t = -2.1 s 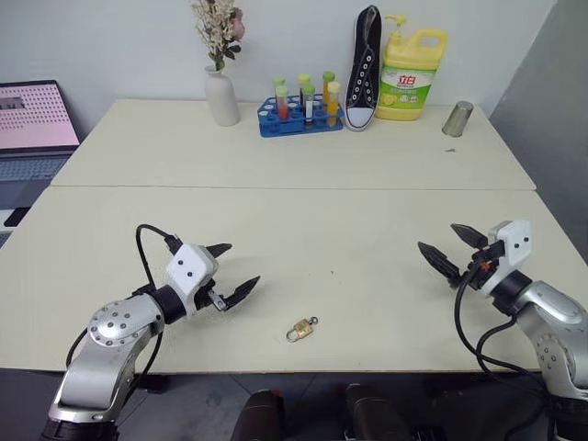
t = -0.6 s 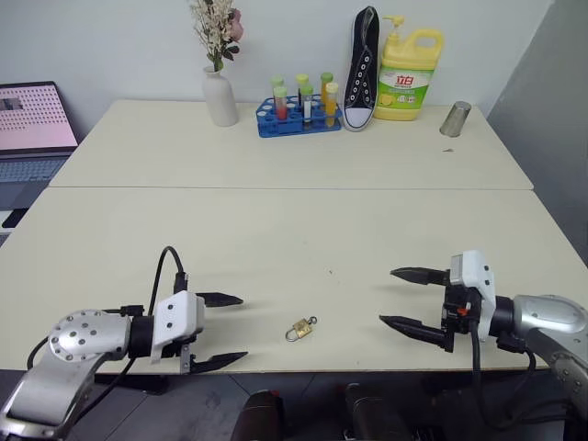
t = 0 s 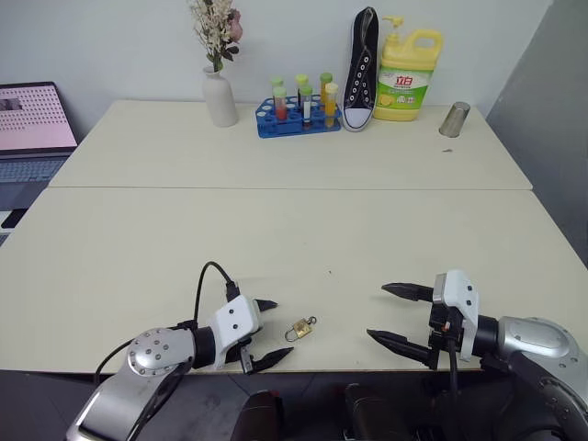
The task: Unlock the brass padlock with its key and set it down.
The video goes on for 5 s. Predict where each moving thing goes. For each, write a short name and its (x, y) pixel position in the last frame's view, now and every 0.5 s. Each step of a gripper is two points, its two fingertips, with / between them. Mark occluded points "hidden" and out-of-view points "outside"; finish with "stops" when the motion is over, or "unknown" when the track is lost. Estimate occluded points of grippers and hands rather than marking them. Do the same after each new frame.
brass padlock: (300, 330) (302, 329) (303, 310) (306, 268) (320, 248) (316, 262) (316, 266) (316, 272) (318, 277) stops
small silver key: (312, 322) (314, 321) (316, 302) (319, 262) (336, 245) (332, 261) (331, 266) (332, 272) (334, 277) stops
left gripper: (277, 304)/(294, 348) (293, 299)/(312, 340) (303, 285)/(318, 316) (311, 259)/(319, 271) (332, 254)/(331, 237) (326, 266)/(327, 252) (326, 272)/(327, 257) (327, 277)/(328, 263) (328, 283)/(330, 269) stops
right gripper: (381, 287)/(367, 331) (379, 287)/(364, 331) (376, 280)/(360, 324) (374, 269)/(356, 312) (369, 243)/(351, 281) (350, 249)/(335, 283) (342, 259)/(331, 283) (336, 268)/(331, 280) (334, 277)/(333, 280) stops

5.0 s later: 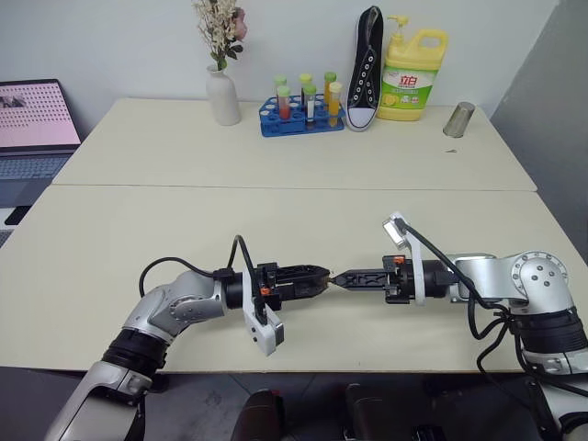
brass padlock: (318, 280) (317, 282) (318, 287) (318, 287) (319, 287) (319, 284) (325, 269) (344, 252) (341, 258) (339, 265) (339, 266)
left gripper: (328, 285)/(330, 272) (326, 286)/(329, 273) (326, 293)/(331, 278) (327, 294)/(332, 279) (327, 293)/(332, 278) (326, 297)/(329, 275) (320, 298)/(312, 254) (319, 247)/(302, 223) (322, 250)/(322, 247) (329, 259)/(329, 255) (332, 265)/(332, 261)
right gripper: (332, 279)/(332, 281) (331, 276)/(329, 284) (337, 269)/(325, 293) (327, 273)/(319, 294) (319, 281)/(318, 290) (320, 279)/(318, 288) (327, 268)/(324, 277) (345, 251)/(342, 260) (342, 256)/(340, 266) (341, 262)/(338, 273) (341, 264)/(338, 274)

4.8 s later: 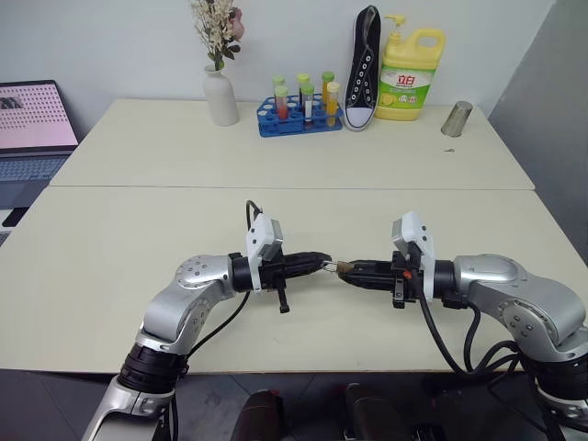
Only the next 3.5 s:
brass padlock: (339, 266) (340, 266) (341, 266) (342, 266) (347, 269) (336, 280) (332, 288) (338, 290)
left gripper: (330, 260)/(331, 256) (334, 272)/(334, 267) (334, 268)/(332, 264) (334, 264)/(333, 259) (308, 283)/(305, 268) (306, 299)/(300, 264) (306, 309)/(298, 263) (306, 307)/(295, 263)
right gripper: (341, 264)/(338, 275) (342, 264)/(339, 274) (343, 264)/(340, 274) (343, 266)/(340, 277) (348, 270)/(345, 280) (337, 280)/(335, 289) (339, 286)/(333, 298) (369, 282)/(356, 311)

